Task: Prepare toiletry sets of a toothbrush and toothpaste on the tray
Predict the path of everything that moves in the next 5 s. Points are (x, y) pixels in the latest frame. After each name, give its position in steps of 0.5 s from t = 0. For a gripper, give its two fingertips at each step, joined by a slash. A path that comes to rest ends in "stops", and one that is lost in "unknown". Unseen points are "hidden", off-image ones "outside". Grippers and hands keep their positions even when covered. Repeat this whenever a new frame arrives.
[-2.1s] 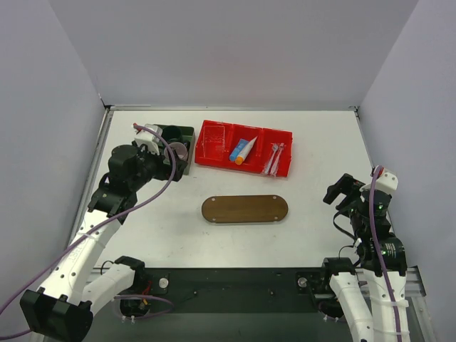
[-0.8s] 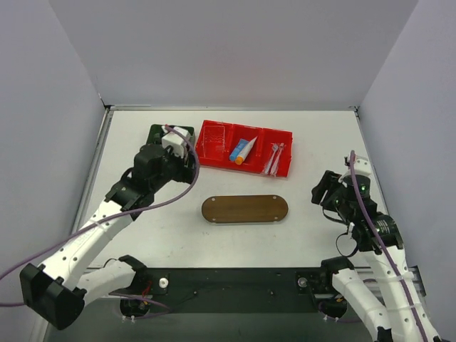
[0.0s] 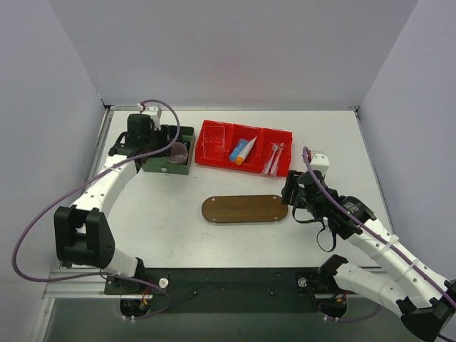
pale mauve mug: (177, 152) (177, 152) (177, 152) (177, 153) (175, 151) (172, 146) (222, 180) (245, 208) (244, 207) stops
robot's left gripper: (156, 149)/(171, 149) (161, 157)/(169, 156) (163, 157)/(170, 156) (164, 156)/(167, 156) (164, 157)/(166, 157) (158, 146)/(161, 146) (216, 167)/(219, 168) (237, 196)/(239, 198) (236, 195)/(238, 197) (233, 197)/(236, 199) (232, 193)/(234, 195)
robot's right gripper: (284, 192)/(296, 193) (284, 191)/(297, 192) (280, 192)/(293, 193) (280, 192)/(293, 193) (279, 192)/(292, 193) (285, 190)/(298, 191) (298, 186)/(312, 188) (273, 184)/(289, 185) (252, 196)/(264, 195) (248, 197)/(258, 196) (253, 199)/(264, 198)

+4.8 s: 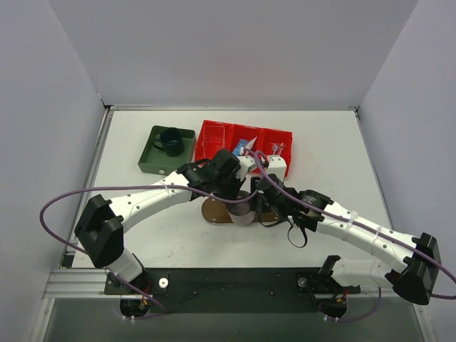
pale mauve mug: (242, 208) (240, 205) (241, 206) (242, 206) (242, 208) (243, 209) (246, 210) (258, 208) (271, 208) (278, 209) (275, 208)
robot's left gripper: (233, 197)/(235, 199) (233, 193)/(235, 195) (235, 192)/(236, 194) (237, 194)/(238, 197) (237, 196)/(239, 198) (236, 197)/(238, 199) (237, 199)/(239, 201) (240, 189)/(249, 197) (225, 174)/(240, 182) (219, 169)/(236, 178) (217, 168)/(234, 177)
robot's right gripper: (251, 200)/(261, 198) (251, 200)/(266, 198) (257, 200)/(272, 197) (253, 212)/(264, 205) (256, 205)/(268, 201) (250, 203)/(257, 201) (255, 201)/(255, 201) (266, 200)/(266, 200) (283, 200)/(283, 200) (288, 201)/(289, 201) (285, 198)/(285, 198)

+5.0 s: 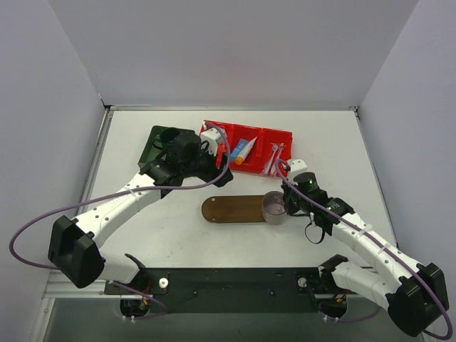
pale mauve mug: (275, 208) (273, 205) (272, 201) (271, 200) (270, 201) (269, 201) (269, 201) (270, 199) (272, 199) hidden hidden
robot's left gripper: (216, 168)/(233, 177) (213, 167)/(230, 176) (213, 167)/(230, 177) (213, 167)/(230, 177) (204, 161)/(222, 169) (181, 150)/(201, 156) stops
robot's right gripper: (285, 198)/(285, 198) (284, 194)/(285, 194) (284, 193)/(284, 193) (279, 194)/(289, 191) (260, 182)/(274, 179) (259, 191)/(268, 189) (260, 192)/(264, 192) (262, 193)/(262, 193) (263, 194)/(263, 194) (264, 198)/(264, 198) (265, 198)/(265, 198)

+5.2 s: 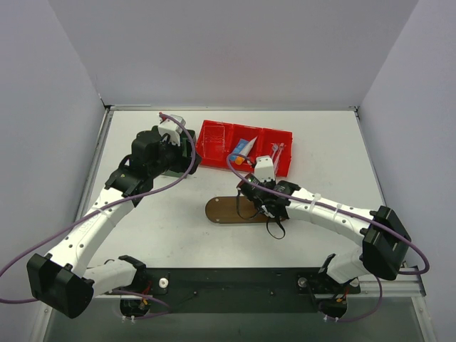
clear textured toothbrush holder: (214, 141) (214, 141) (214, 141) (214, 141) (214, 141) (214, 141) (214, 141) (215, 141) (214, 140) (211, 135) (212, 132)
robot's left gripper: (181, 152)/(201, 158) (181, 152)/(201, 158) (182, 153)/(201, 159) (190, 150)/(203, 153) (193, 139)/(205, 142) (199, 138)/(210, 141) (200, 142)/(208, 144) (201, 143)/(205, 144) (203, 141)/(203, 141) (198, 137)/(198, 137) (193, 132)/(193, 132)
robot's right gripper: (265, 198)/(266, 198) (261, 199)/(272, 197) (263, 191)/(280, 190) (284, 189)/(298, 191) (291, 194)/(303, 196) (290, 196)/(302, 197) (289, 196)/(302, 198) (288, 197)/(301, 198) (288, 197)/(301, 198) (287, 198)/(300, 200) (291, 191)/(306, 192)

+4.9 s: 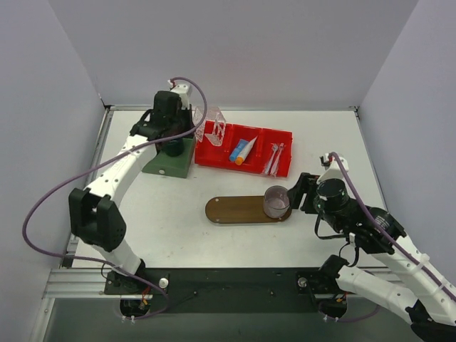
clear textured toothbrush holder: (209, 125) (224, 159) (235, 163) (236, 163) (236, 163) (236, 163) (236, 160) (239, 162) (237, 172) (237, 192) (242, 198)
robot's left gripper: (194, 128)/(194, 128) (206, 164)/(206, 164) (219, 168)/(219, 168) (219, 167)/(219, 167) (221, 169)/(221, 169) (221, 168)/(221, 168) (219, 168)/(223, 170) (202, 158)/(214, 164) (165, 145)/(185, 150) (160, 147)/(182, 152) (159, 147)/(181, 152)
robot's right gripper: (290, 192)/(304, 193) (280, 182)/(292, 184) (248, 176)/(260, 178) (239, 175)/(248, 177) (238, 173)/(246, 175) (240, 173)/(243, 174) (240, 170)/(242, 171) (243, 172)/(244, 172) (245, 181)/(247, 181) (239, 201)/(241, 201) (242, 202)/(244, 202)

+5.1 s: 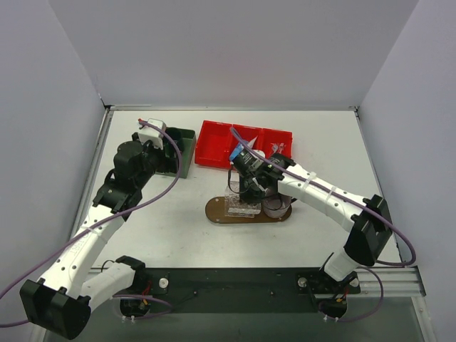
robot's right gripper: (243, 203)/(245, 204) (246, 205)/(248, 205) (248, 204)/(249, 204) (248, 204)/(250, 204) (247, 206)/(249, 206) (248, 207)/(250, 206) (248, 208)/(249, 208) (249, 208)/(250, 208) (249, 208)/(251, 208) (248, 208)/(252, 208) (247, 208)/(255, 207)

